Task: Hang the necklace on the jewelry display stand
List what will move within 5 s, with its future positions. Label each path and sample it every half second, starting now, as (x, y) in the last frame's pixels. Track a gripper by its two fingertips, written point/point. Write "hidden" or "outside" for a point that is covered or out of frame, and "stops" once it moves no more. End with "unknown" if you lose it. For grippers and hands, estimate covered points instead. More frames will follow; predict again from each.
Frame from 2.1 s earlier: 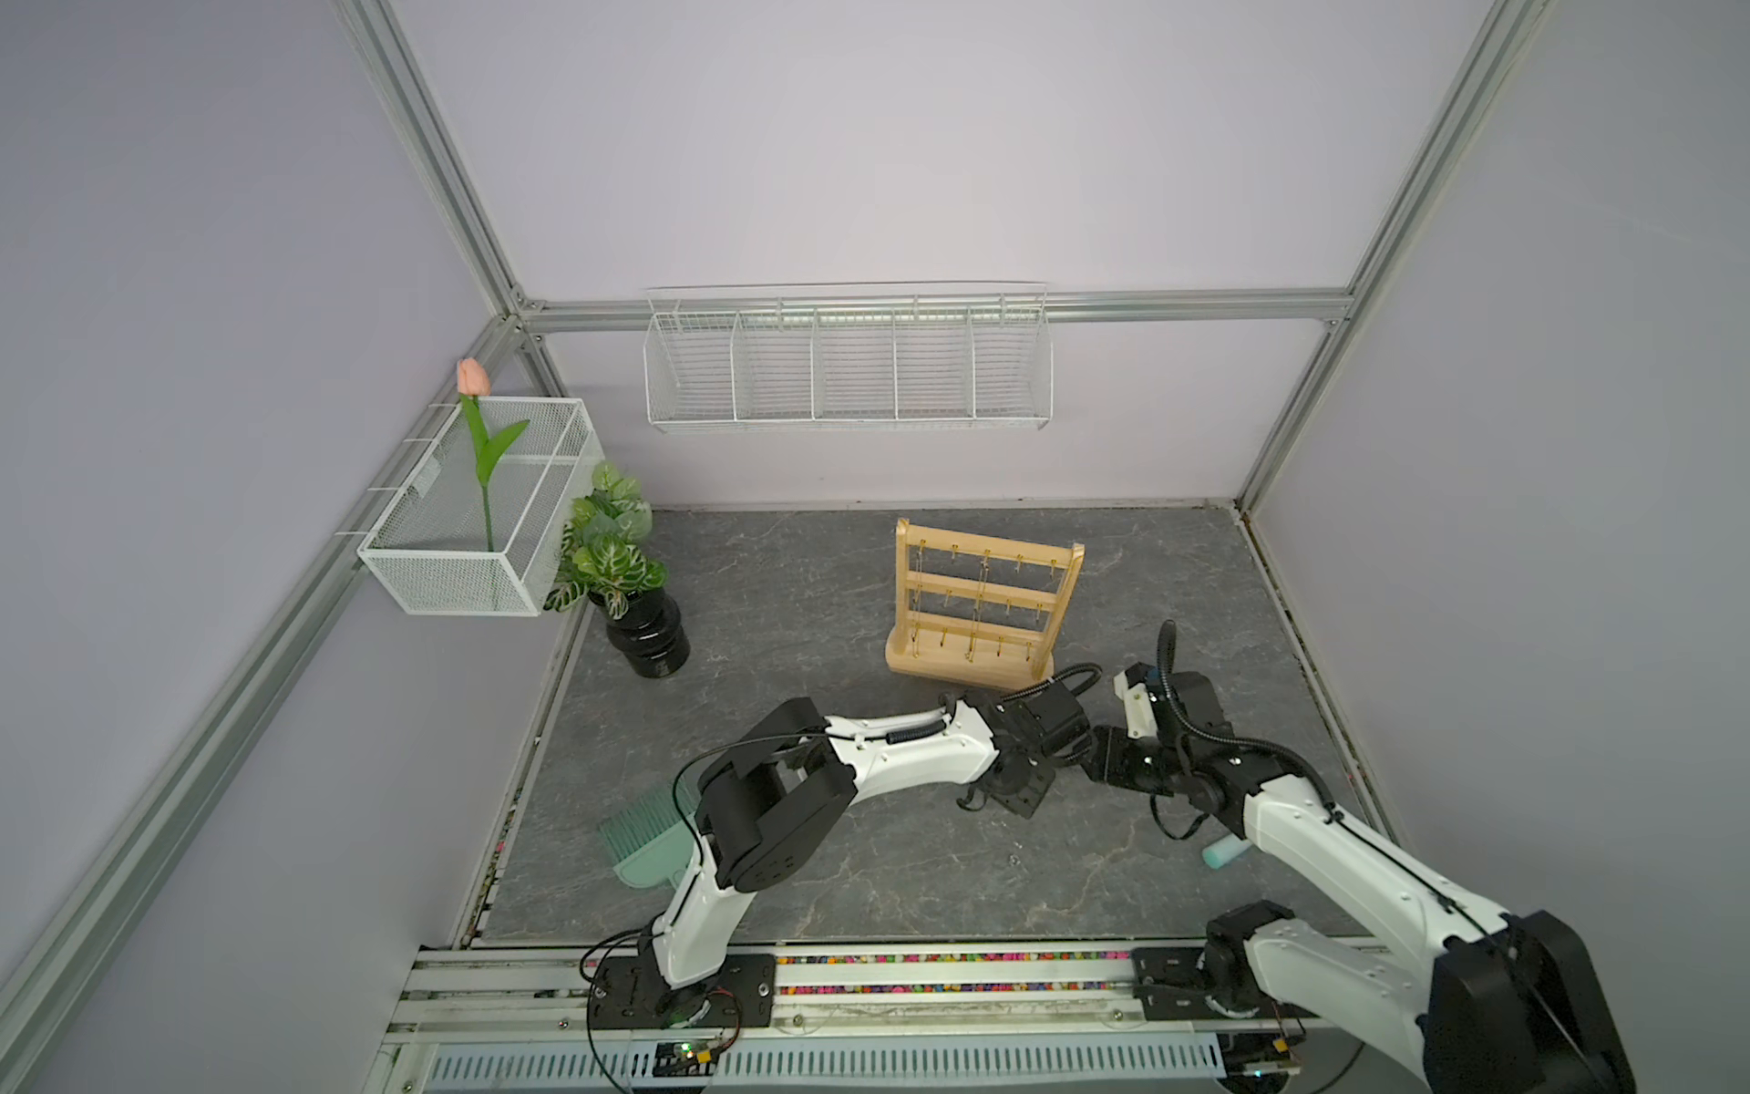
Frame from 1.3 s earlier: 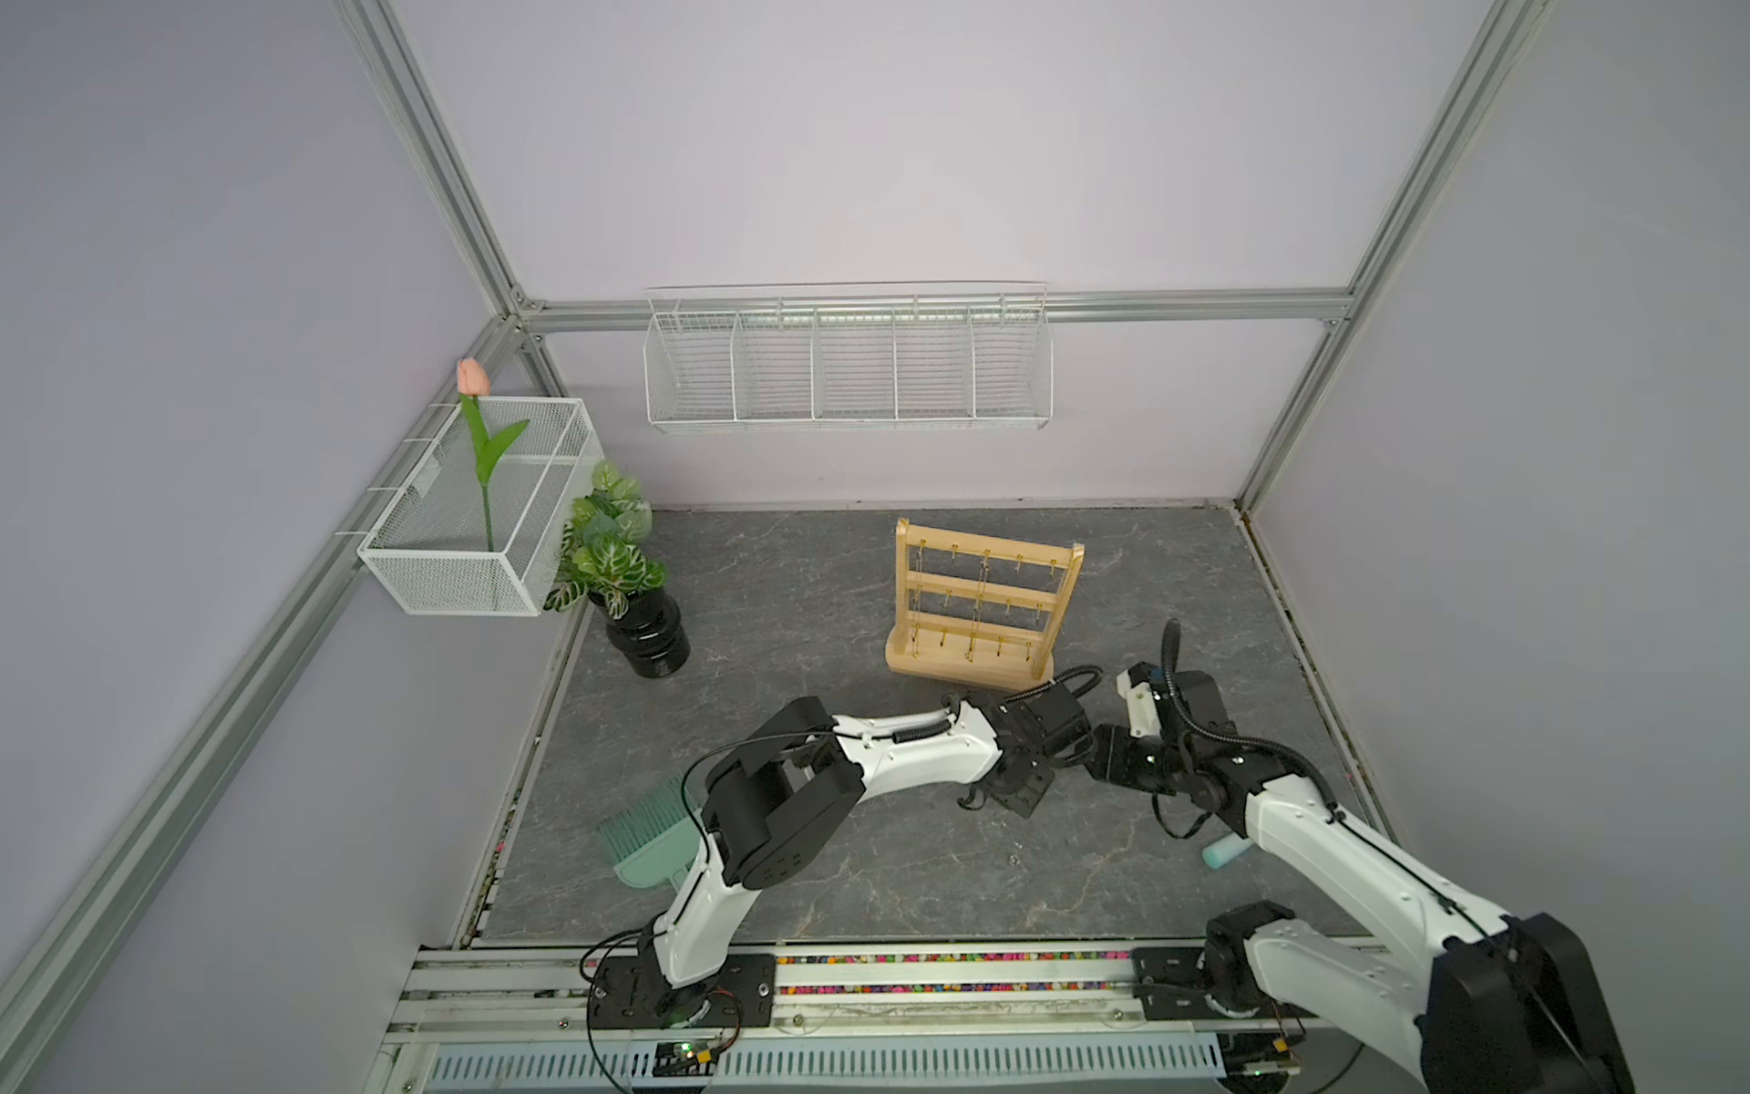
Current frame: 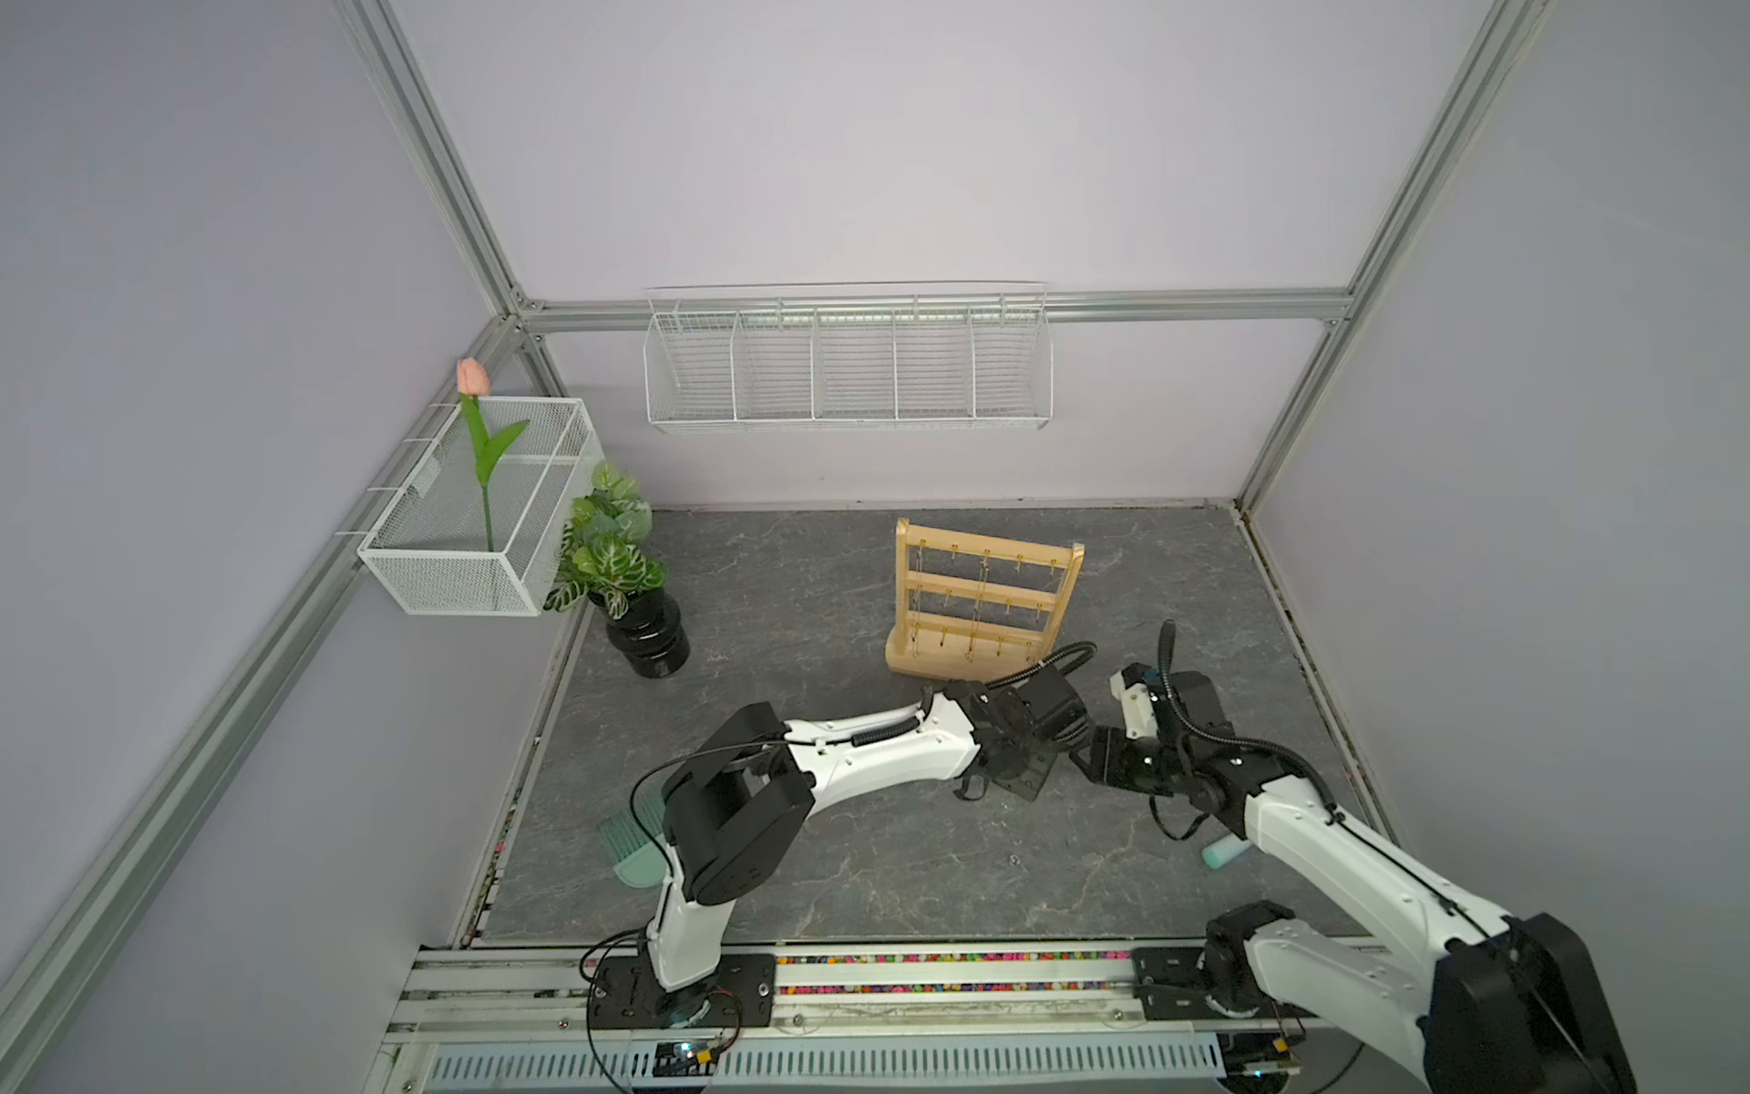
thin silver necklace: (1069, 769) (1044, 763) (1019, 758) (999, 751) (989, 744) (984, 743) (979, 740) (973, 737) (975, 732) stops
robot's left gripper: (1016, 767)/(1017, 767) (1009, 743)/(1010, 743) (1005, 706)/(1005, 706) (999, 679)/(1000, 679) (1002, 668)/(1003, 669) (1002, 665)/(1002, 665) (1000, 662)/(1001, 662) (991, 655)/(993, 655) (943, 691)/(955, 694) (972, 713)/(982, 717) (981, 698)/(991, 702)
robot's right gripper: (1068, 750)/(1092, 755) (1041, 753)/(1064, 754) (1016, 747)/(1038, 742) (995, 743)/(1015, 726) (978, 722)/(1000, 702) (976, 715)/(984, 706) (976, 718)/(977, 717) (975, 721)/(976, 720) (984, 715)/(985, 714) (996, 699)/(997, 698) (994, 695)/(995, 695)

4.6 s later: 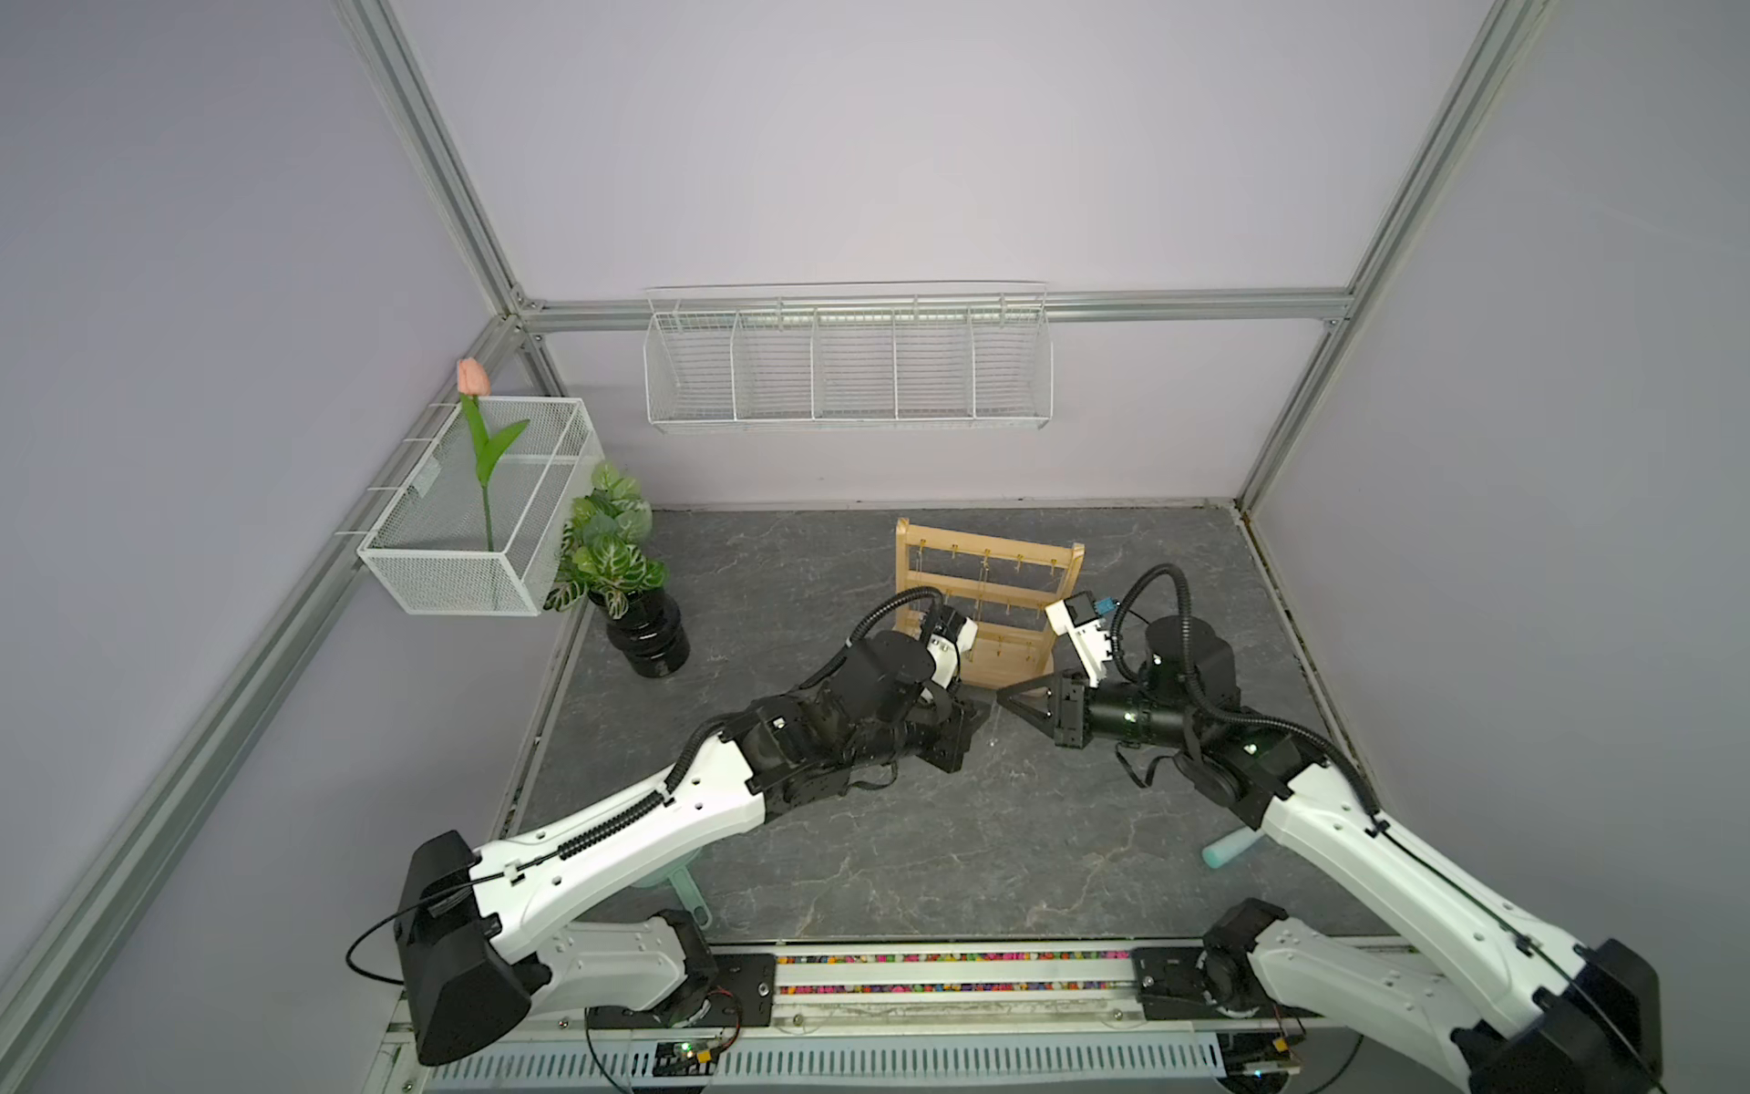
robot's left gripper: (977, 707)/(987, 711) (980, 697)/(991, 701) (973, 698)/(984, 703) (975, 697)/(989, 703) (972, 692)/(986, 698) (970, 688)/(984, 693) (969, 684)/(982, 690) (971, 671)/(988, 677) (970, 669)/(989, 677) (970, 664)/(979, 668) (973, 661)/(973, 661)
robot's right gripper: (997, 699)/(997, 699) (993, 694)/(994, 694) (992, 682)/(993, 682) (991, 679)/(991, 679) (988, 681)/(989, 681) (988, 681)/(988, 681) (985, 684)/(986, 683) (982, 683)/(982, 683) stops

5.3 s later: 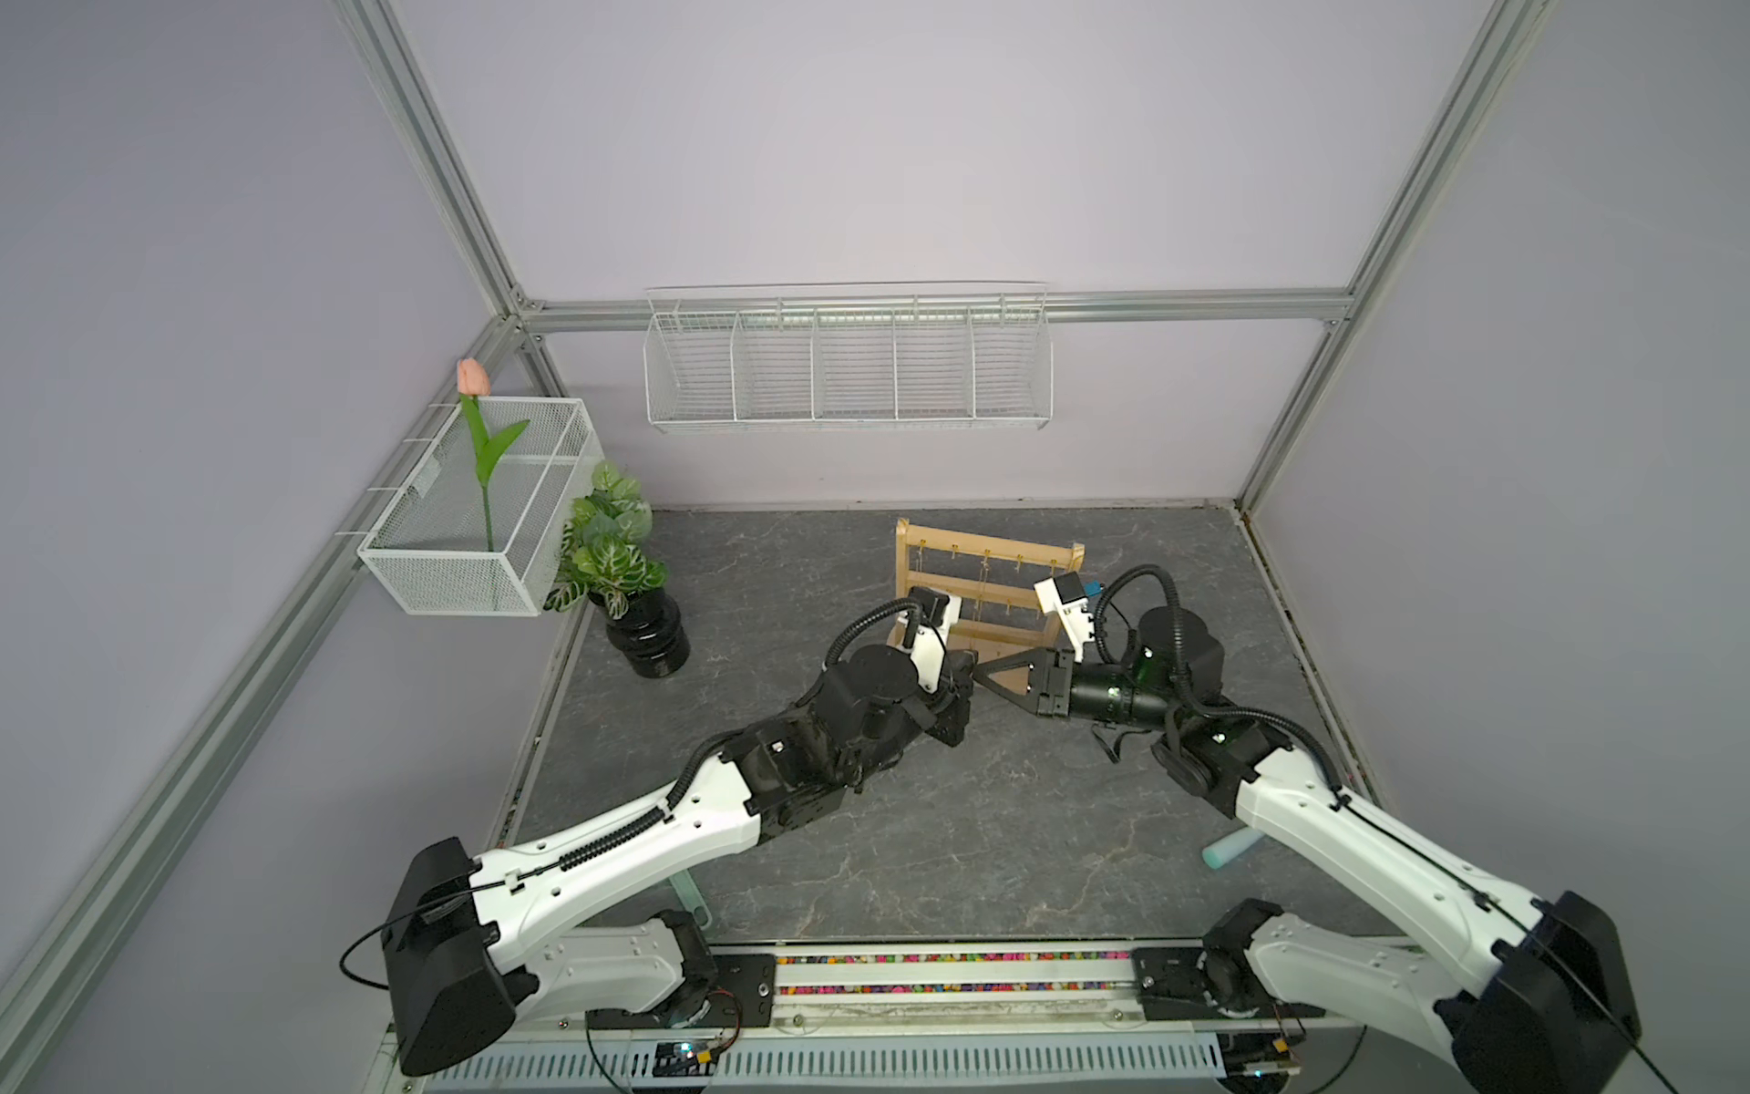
thin silver necklace: (971, 714) (968, 711) (970, 711) (971, 711) (971, 711) (965, 719) (965, 718) (965, 717) (971, 713) (992, 704) (1024, 688)
robot's left gripper: (973, 656)/(973, 656) (973, 649)/(973, 650) (983, 647)/(983, 647) (989, 648)/(989, 648) (989, 650)/(989, 650) (991, 652)/(992, 653) (990, 640)/(991, 640) (992, 625)/(992, 625) (993, 627)/(993, 627) (995, 627)/(996, 627) (1021, 615)/(1021, 615)
robot's right gripper: (972, 676)/(974, 676) (988, 665)/(990, 666) (982, 670)/(985, 670) (977, 675)/(980, 674) (978, 680)/(980, 677) (972, 682)/(975, 679) (959, 686)/(964, 683) (959, 690)/(963, 688) (972, 683)/(972, 682) (1004, 672)/(1004, 672) (1035, 665)/(1036, 664)

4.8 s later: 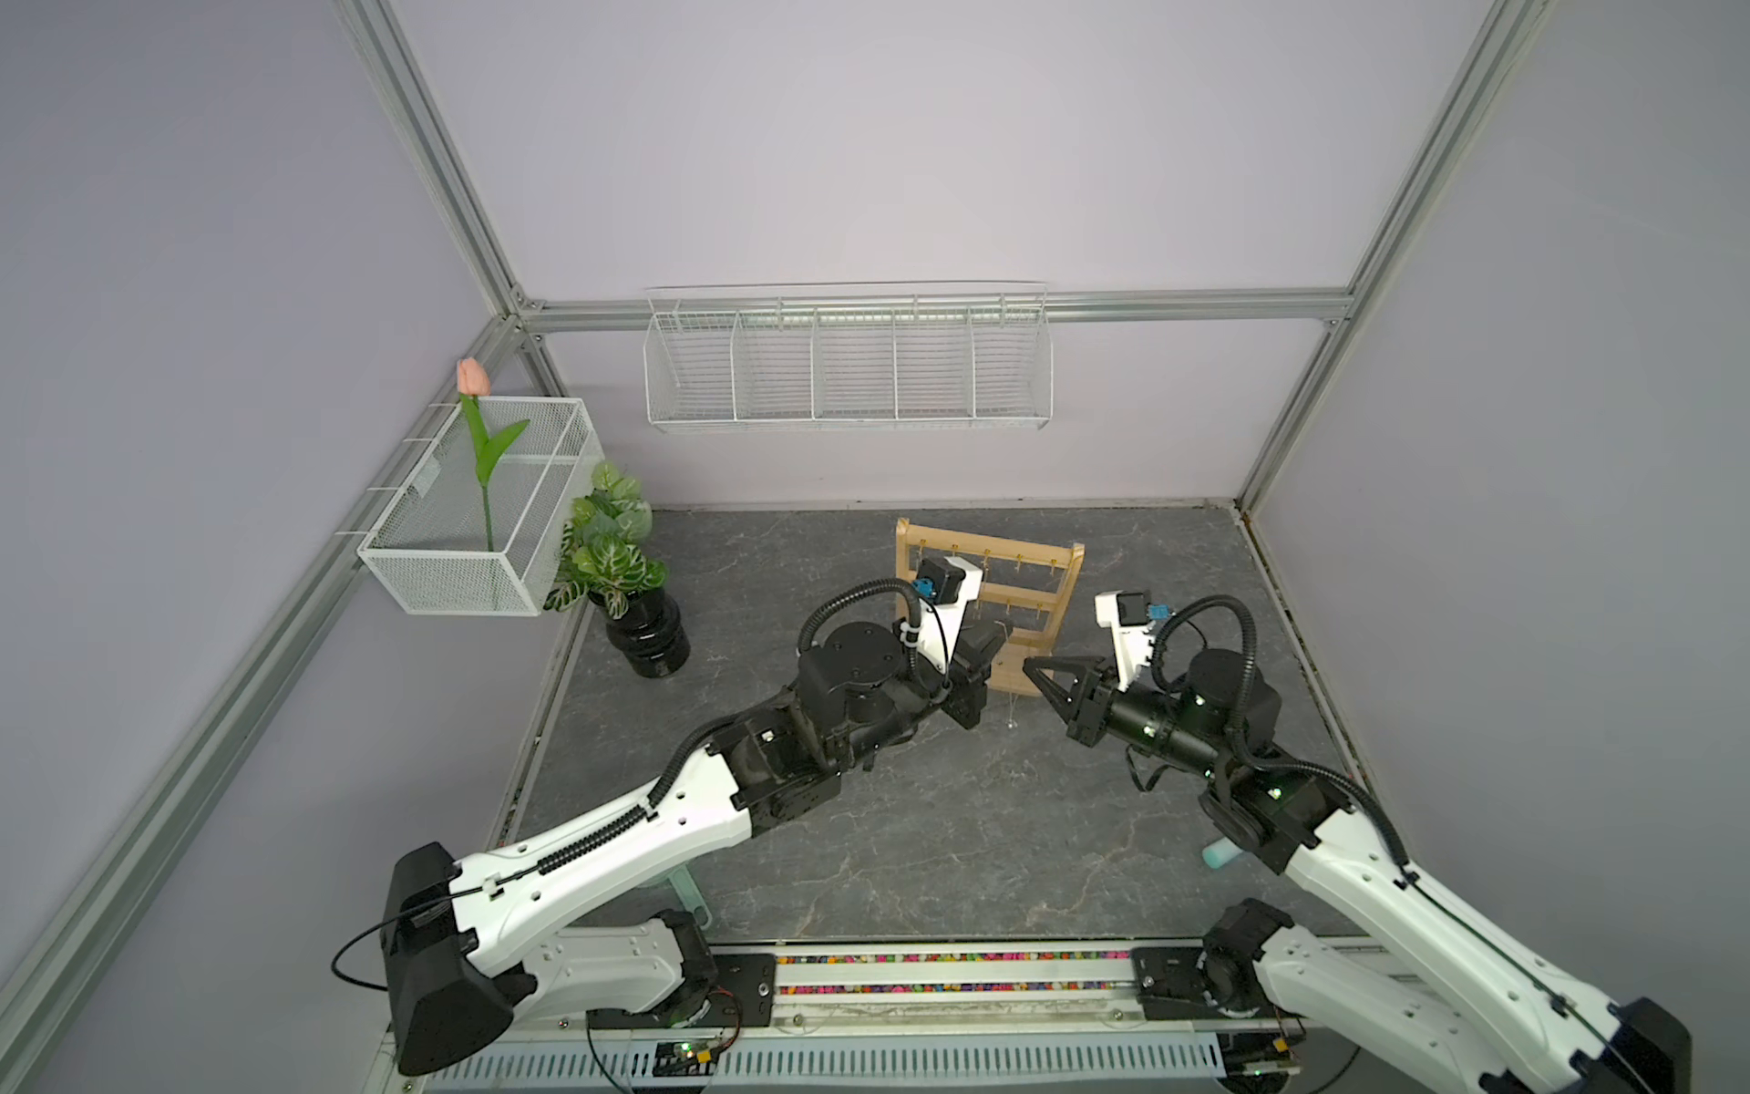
thin silver necklace: (1012, 697) (1042, 673) (1052, 643) (1059, 620) (1061, 606) stops
robot's left gripper: (1007, 625)/(1008, 625) (1030, 604)/(1030, 604) (1040, 577)/(1041, 578) (1039, 562)/(1040, 563) (1039, 542)/(1040, 542) (1036, 543)/(1036, 543) (1035, 546)/(1036, 546) (1036, 555)/(1036, 555) (1031, 552)/(1043, 561) (1004, 544)/(1020, 554) (1001, 645)/(1019, 654)
robot's right gripper: (1023, 667)/(1024, 667) (1051, 647)/(1053, 646) (1067, 607)/(1069, 606) (1077, 583)/(1078, 583) (1077, 563)/(1078, 562) (1078, 552)/(1079, 552) (1078, 552)/(1080, 552) (1075, 555)/(1077, 554) stops

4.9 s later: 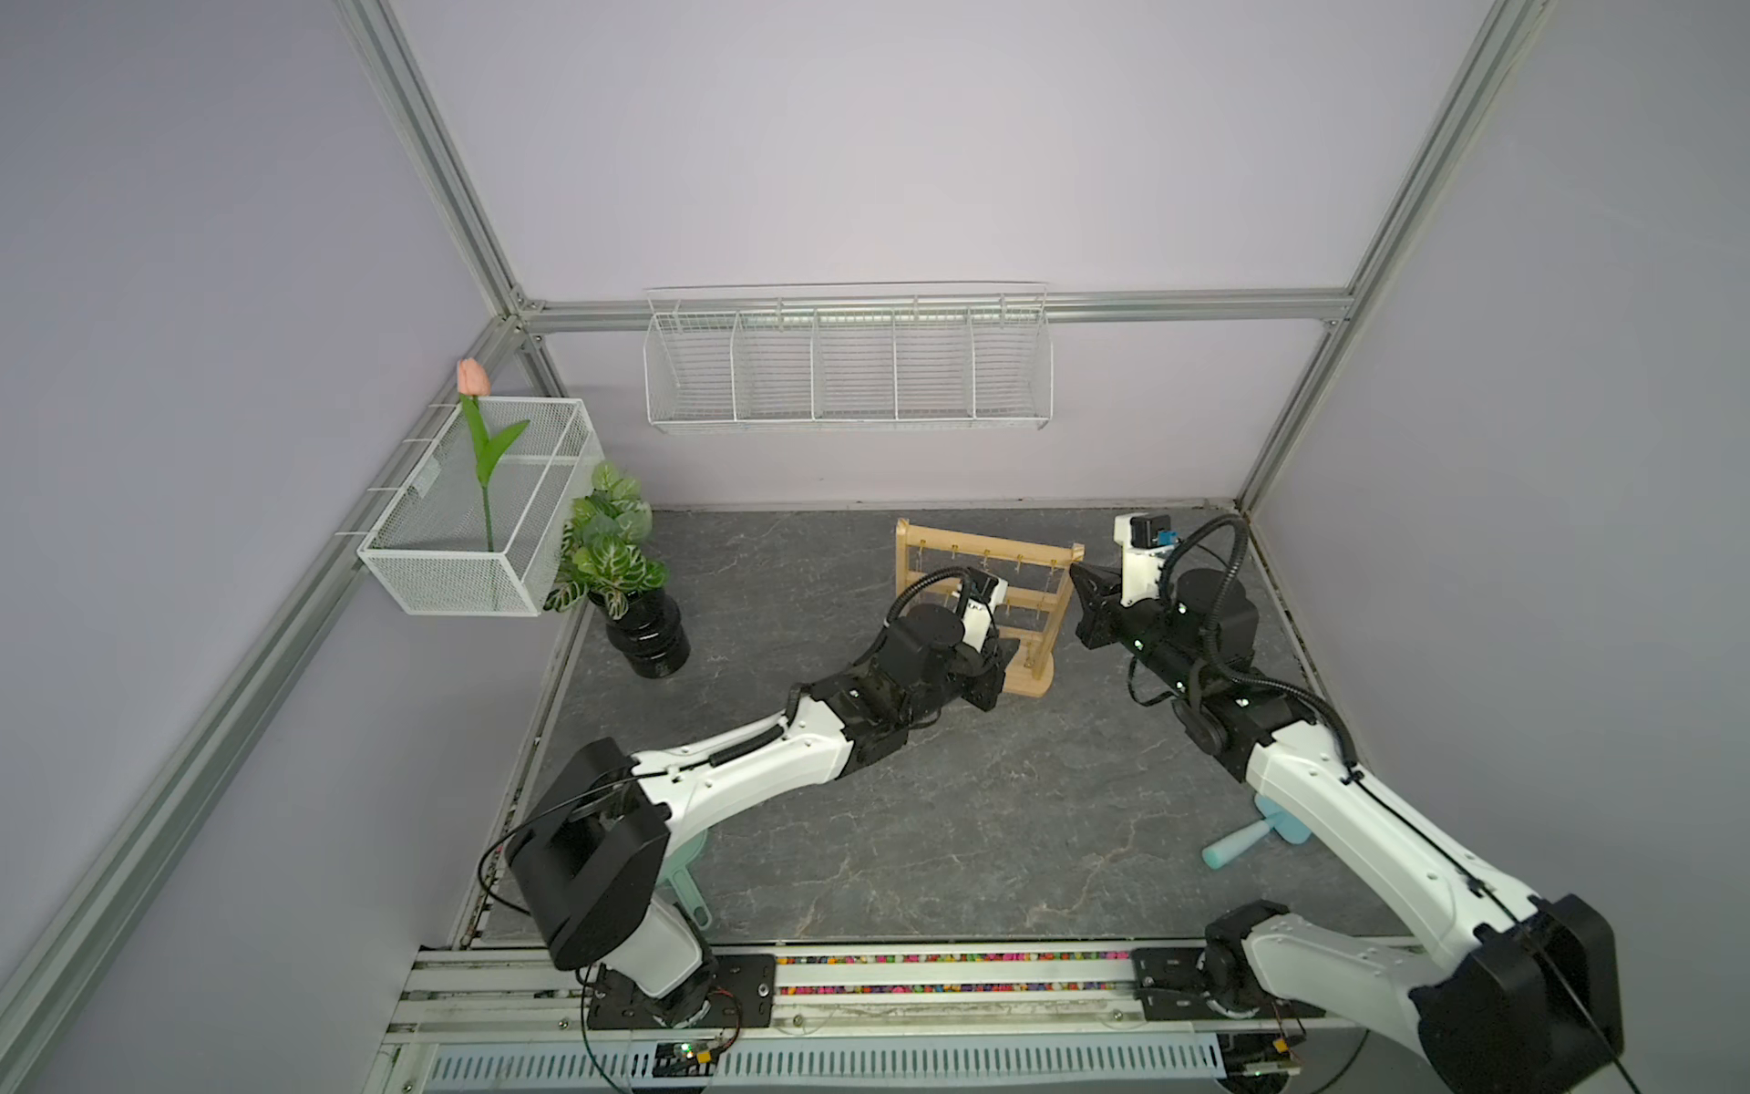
robot's left gripper: (1000, 634)/(1018, 643) (1020, 640)/(1036, 645) (1025, 637)/(1039, 640) (1033, 630)/(1042, 632) (1043, 634)/(1043, 634) (1040, 637)/(1041, 637) (1028, 640)/(1028, 640) stops

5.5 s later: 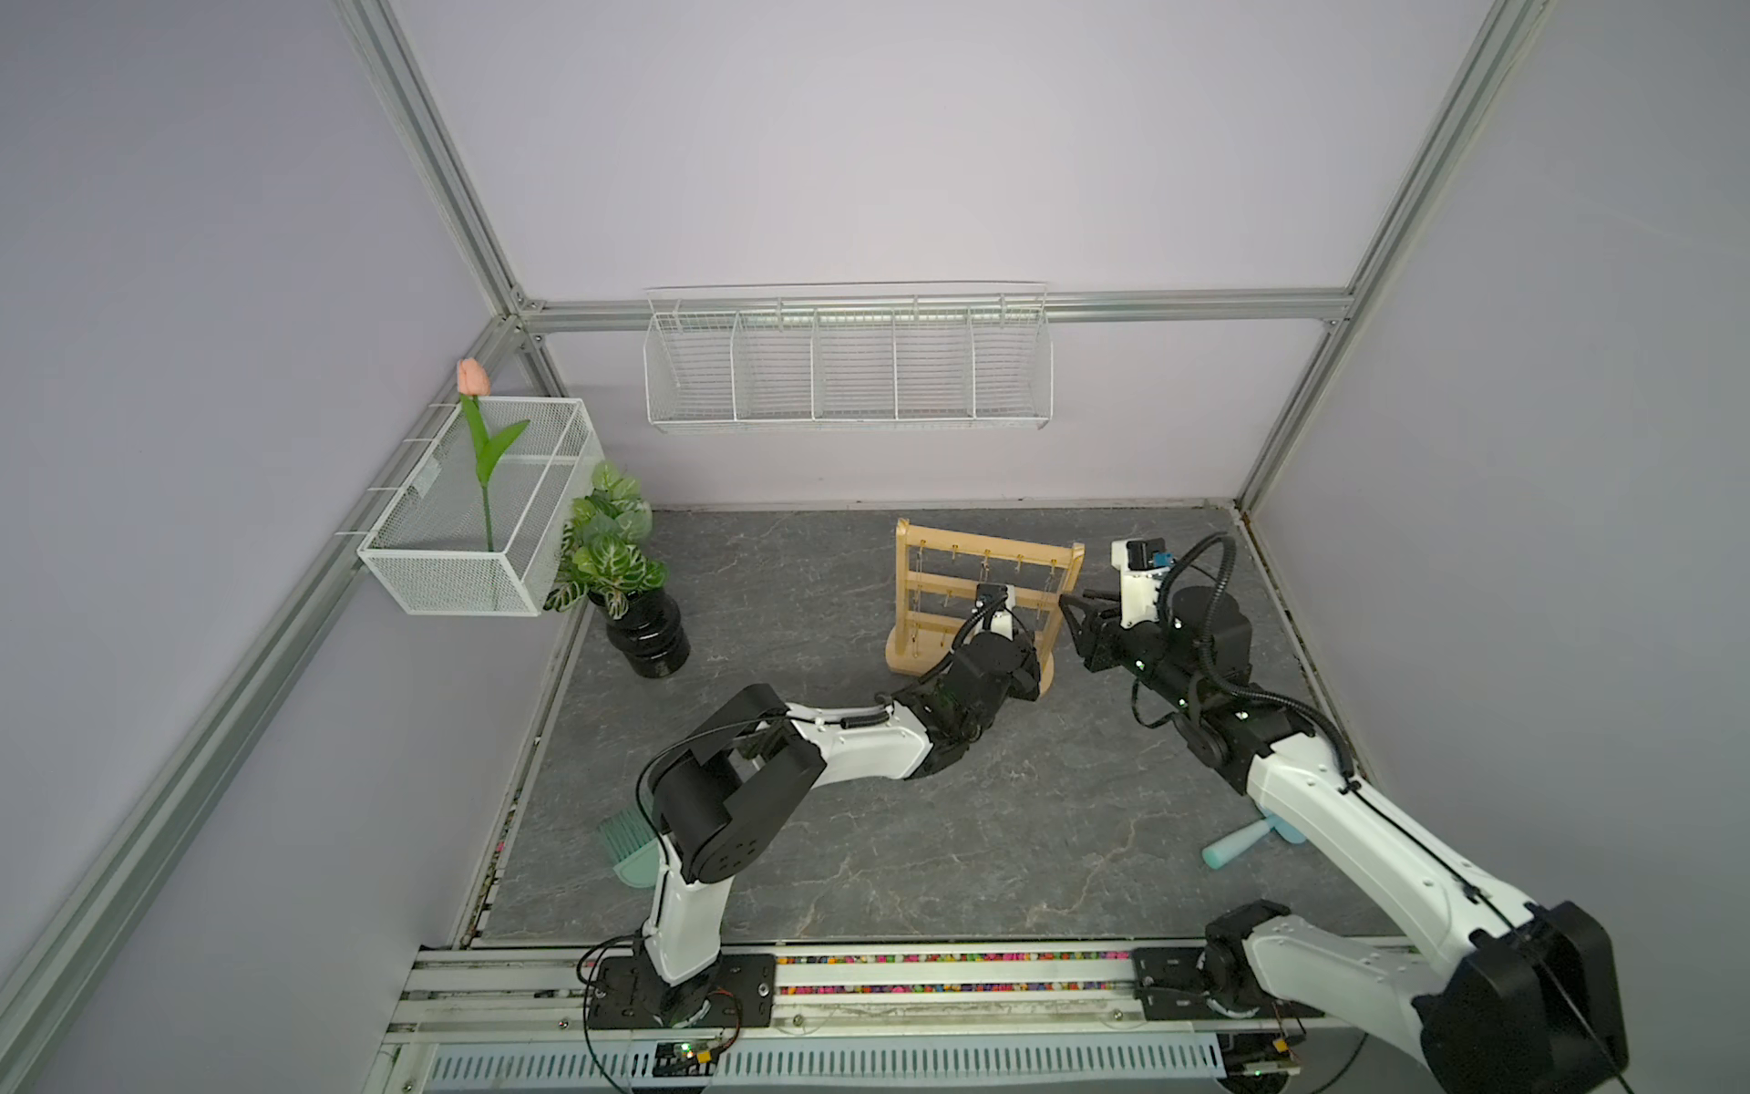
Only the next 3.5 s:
robot's left gripper: (1021, 634)/(1035, 636) (1022, 641)/(1042, 645) (1007, 649)/(1029, 653) (825, 594)/(895, 587) (638, 648)/(709, 627) (651, 668)/(717, 651) stops
robot's right gripper: (1060, 598)/(1083, 593) (1067, 610)/(1095, 603) (1074, 627)/(1113, 620) (1079, 653)/(1138, 648) (1145, 639)/(1206, 649) (1175, 663)/(1234, 675) (1145, 648)/(1203, 651) (1149, 643)/(1208, 646)

